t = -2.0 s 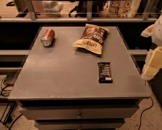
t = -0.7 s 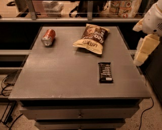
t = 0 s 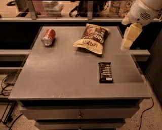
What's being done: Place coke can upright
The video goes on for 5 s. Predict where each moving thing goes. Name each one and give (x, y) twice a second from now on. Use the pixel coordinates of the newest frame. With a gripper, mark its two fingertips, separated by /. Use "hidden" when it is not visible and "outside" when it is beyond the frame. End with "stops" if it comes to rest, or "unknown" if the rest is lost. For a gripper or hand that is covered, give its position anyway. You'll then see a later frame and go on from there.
robot gripper: (124, 50)/(123, 23) (113, 44)/(112, 19) (106, 44)/(109, 19) (97, 43)/(102, 19) (84, 39)/(92, 17) (74, 37)/(85, 16) (71, 38)/(82, 16) (61, 38)/(76, 20) (57, 37)/(75, 22) (52, 36)/(75, 25) (50, 35)/(77, 27)

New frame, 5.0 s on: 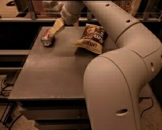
robot gripper: (50, 35)/(77, 27) (48, 32)/(78, 31) (45, 32)/(76, 33) (42, 33)/(73, 34) (39, 33)/(70, 36) (38, 34)/(69, 36) (35, 35)/(66, 37) (34, 34)/(65, 37) (33, 33)/(64, 36) (33, 33)/(63, 35) (34, 33)/(62, 36)

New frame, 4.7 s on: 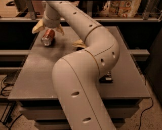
red coke can: (48, 38) (48, 38) (48, 37) (49, 35) (49, 33) (50, 32) (50, 34) (51, 37) (49, 37) (47, 38) (45, 39)
robot gripper: (33, 32)/(63, 35) (34, 34)/(62, 37) (37, 35)/(59, 36) (41, 35)/(56, 36) (42, 33)/(55, 33) (43, 33)/(55, 31) (44, 36)/(53, 32) (45, 39)/(52, 34) (43, 40)/(50, 34) (42, 42)/(48, 35) (41, 44)/(46, 35)

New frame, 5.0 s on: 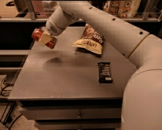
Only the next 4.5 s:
red coke can: (45, 39) (46, 39) (47, 39) (47, 39) (46, 39) (42, 40) (39, 41) (38, 43) (39, 46) (40, 49)
robot gripper: (41, 44)/(46, 35) (42, 45)/(47, 34) (43, 45)/(48, 32) (43, 45)/(48, 32) (42, 45)/(47, 32) (39, 46)/(44, 33) (35, 47)/(41, 34) (34, 49)/(39, 35) (35, 52)/(41, 39) (36, 55)/(42, 42)

